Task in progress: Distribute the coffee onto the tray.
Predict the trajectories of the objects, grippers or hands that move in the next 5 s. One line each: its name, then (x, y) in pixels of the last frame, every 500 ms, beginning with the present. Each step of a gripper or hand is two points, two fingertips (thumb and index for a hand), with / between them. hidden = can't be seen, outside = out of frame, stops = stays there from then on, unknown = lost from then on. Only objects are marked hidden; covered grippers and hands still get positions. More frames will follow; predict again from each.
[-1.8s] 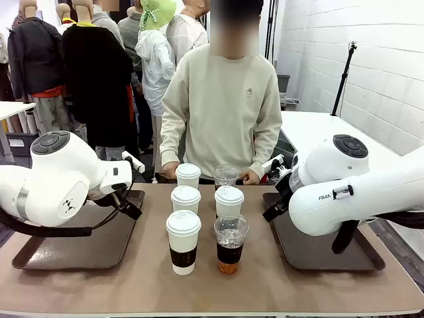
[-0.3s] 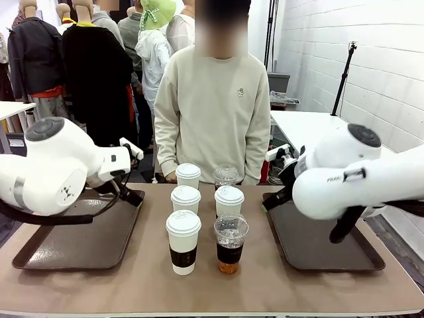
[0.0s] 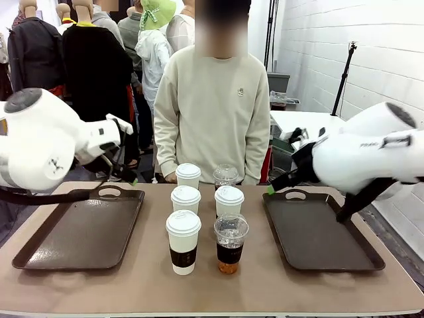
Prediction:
white lidded paper coffee cup: (188, 187) (188, 187) (188, 187) (188, 187) (188, 187) (185, 178) (144, 171) (92, 173) (81, 184) stops
hand on the left: (179, 177)/(175, 182) (179, 174)/(176, 181) (184, 164)/(181, 171) (182, 165)/(195, 161) (192, 166)/(191, 167) (193, 156)/(182, 160) (156, 150)/(142, 152) (104, 152)/(88, 155) (93, 164)/(71, 164) (98, 158)/(83, 160) (125, 162)/(115, 165)
robot's left gripper: (135, 183)/(113, 173) (123, 168)/(102, 163) (125, 170)/(106, 166) stops
robot's right gripper: (290, 185)/(270, 190) (307, 174)/(289, 172) (306, 177)/(291, 175) (309, 177)/(294, 174) (309, 176)/(294, 177) (300, 180)/(293, 192) (294, 189)/(293, 205) (295, 187)/(294, 202) (293, 188)/(293, 205) (275, 198)/(279, 219) (270, 214)/(276, 234)

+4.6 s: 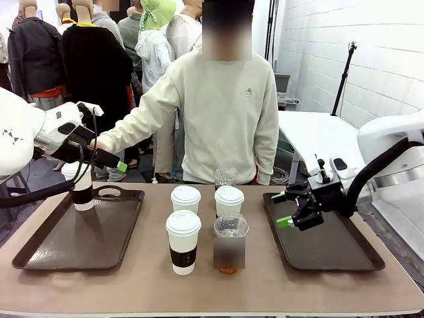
white lidded paper coffee cup: (184, 242) (184, 242) (184, 242) (184, 242) (184, 242) (184, 242) (184, 242) (187, 221) (161, 176) (134, 149) (112, 183)
hand on the left: (99, 156)/(87, 159) (132, 163)/(122, 167) (164, 171)/(157, 175) (190, 178)/(185, 185) (195, 189)/(184, 200) (199, 200)/(184, 215) (197, 214)/(187, 237) (198, 187)/(191, 203) (170, 146)/(160, 158) (143, 123)/(132, 131) (127, 165)/(114, 168)
robot's right gripper: (272, 203)/(277, 224) (270, 213)/(276, 233) (271, 212)/(277, 232) (261, 214)/(265, 235) (252, 229)/(256, 251) (251, 230)/(256, 252) (246, 233)/(250, 254) (239, 235)/(242, 256) (233, 235)/(235, 255) (228, 237)/(230, 257) (223, 241)/(225, 255)

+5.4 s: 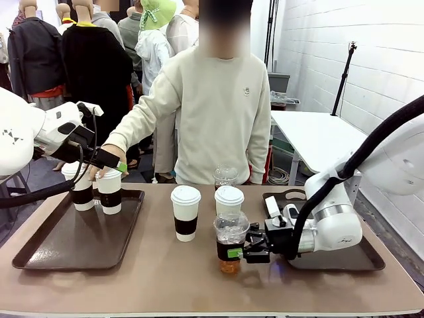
white lidded paper coffee cup: (185, 213) (185, 213) (185, 213) (185, 213) (185, 213) (185, 213) (185, 213) (186, 209) (178, 193) (127, 173) (85, 175)
clear plastic iced coffee cup: (231, 241) (272, 222) (299, 223) (311, 233) (313, 234) (312, 233) (310, 230) stops
hand on the left: (123, 168)/(101, 176) (185, 161)/(175, 167) (210, 161)/(204, 165) (205, 164)/(200, 167) (192, 172)/(188, 177) (186, 165)/(182, 171) (190, 170)/(186, 180) (197, 184)/(192, 198) (186, 166)/(181, 177) (140, 151)/(127, 152) (101, 156)/(79, 155)
robot's right gripper: (225, 240)/(227, 253) (263, 220)/(267, 232) (295, 222)/(302, 235) (304, 232)/(311, 246) (305, 233)/(312, 247) (305, 233)/(312, 247) (303, 228)/(308, 241) (300, 228)/(305, 240) (304, 227)/(312, 244) (316, 227)/(323, 244) (325, 225)/(332, 239)

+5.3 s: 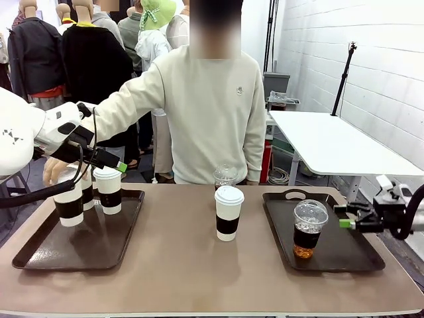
white lidded paper coffee cup: (68, 196) (63, 207) stops
white lidded paper coffee cup: (228, 213) (228, 213) (228, 213) (228, 213) (228, 213) (228, 213) (228, 213) (228, 207) (227, 194) (182, 176) (125, 187)
hand on the left: (85, 176)/(54, 183) (74, 176)/(49, 185) (116, 158)/(102, 166) (195, 148)/(191, 153) (192, 157)/(189, 162) (204, 162)/(200, 167) (222, 178)/(226, 186) (227, 185)/(238, 195) (224, 169)/(236, 176) (185, 154)/(176, 167) (137, 160)/(129, 174)
robot's right gripper: (334, 211)/(339, 223) (337, 172)/(340, 182) (332, 162)/(335, 170) (334, 163)/(337, 172) (320, 154)/(324, 163) (297, 154)/(302, 162) (297, 154)/(302, 162) (279, 158)/(285, 166) (286, 156)/(291, 164) (284, 155)/(290, 163) (269, 157)/(274, 166)

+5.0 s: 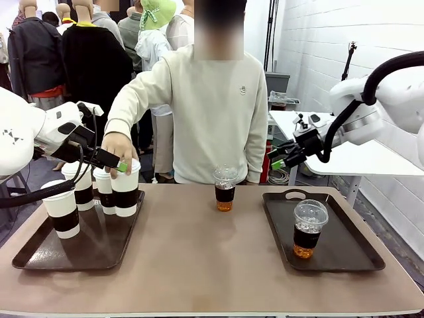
white lidded paper coffee cup: (125, 187) (111, 203) (108, 206) stops
hand on the left: (137, 160)/(129, 174) (121, 191)/(104, 191) (132, 176)/(117, 181) (153, 160)/(141, 168) (198, 141)/(196, 148) (198, 140)/(198, 150) outside outside outside outside outside
robot's right gripper: (269, 157)/(274, 166) (261, 160)/(263, 169) (259, 167)/(263, 177) (260, 168)/(264, 177) (255, 172)/(258, 182) (246, 178)/(248, 187) (246, 178)/(248, 188) (242, 180)/(244, 190) (233, 182)/(235, 191) (232, 183)/(233, 192) (225, 185)/(227, 194)

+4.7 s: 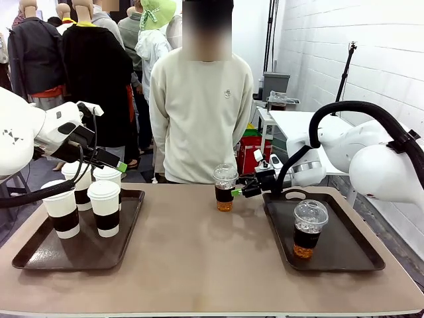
clear plastic iced coffee cup: (225, 188) (225, 188) (225, 188) (227, 186) (237, 174) (258, 168) (276, 177) (282, 188) (285, 192) (286, 195) (286, 195)
robot's right gripper: (229, 184)/(231, 193) (223, 185)/(225, 194) (221, 187)/(224, 194) (223, 186)/(225, 193) (231, 173)/(234, 180) (254, 164)/(257, 172) (274, 176)/(278, 185) (277, 188)/(282, 197) (281, 194)/(285, 204) (282, 194)/(288, 205) (289, 195)/(294, 206)

